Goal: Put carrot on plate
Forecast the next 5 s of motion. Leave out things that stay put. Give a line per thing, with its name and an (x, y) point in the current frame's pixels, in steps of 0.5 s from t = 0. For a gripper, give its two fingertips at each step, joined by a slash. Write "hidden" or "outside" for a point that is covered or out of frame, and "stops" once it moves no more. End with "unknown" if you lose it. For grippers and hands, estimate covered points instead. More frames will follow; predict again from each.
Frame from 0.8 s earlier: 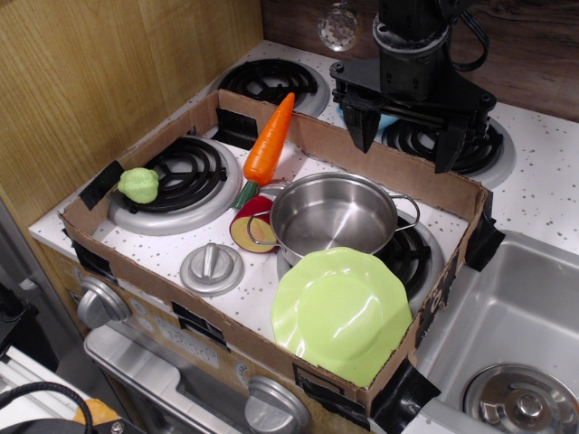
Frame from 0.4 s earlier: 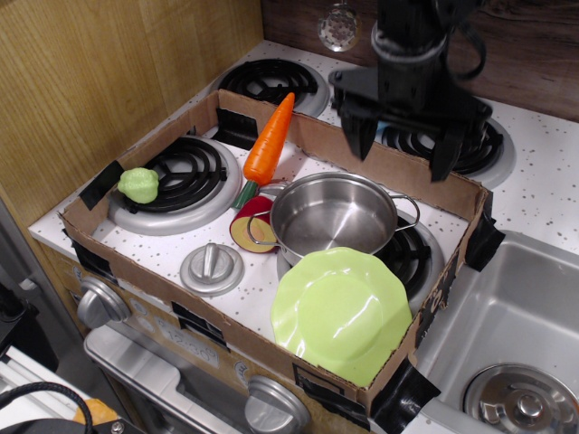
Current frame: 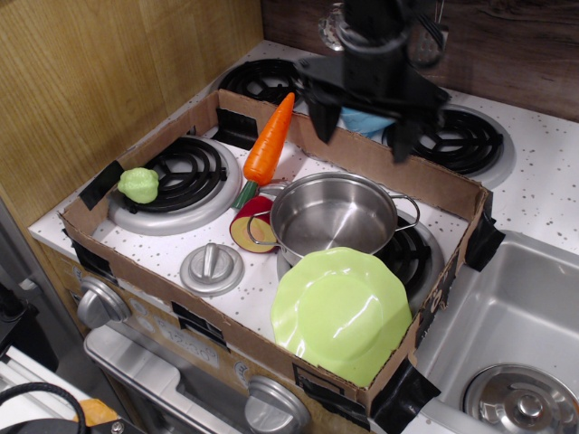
orange toy carrot: (266, 150) (266, 150) (266, 150) (266, 150) (266, 150) (261, 151) (256, 147) (258, 135) (267, 130) (290, 167) (344, 232)
black robot gripper: (325, 142)/(400, 162) (264, 116)/(330, 134) (229, 107)/(289, 123) (233, 124)/(291, 139) (235, 144)/(291, 159) (233, 158)/(280, 172) (235, 156)/(275, 170) (240, 140)/(281, 153) (245, 139)/(293, 147) (263, 177)/(319, 177) (313, 244)/(372, 234)

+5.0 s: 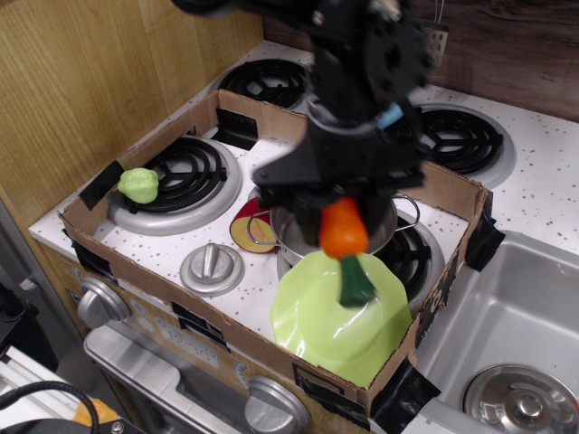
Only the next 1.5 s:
orange toy carrot: (344, 232) (369, 273) (343, 274) (310, 325)
black robot gripper: (313, 244)/(372, 234) (338, 283)/(400, 273) (312, 281)/(372, 272) (291, 266)/(372, 257)

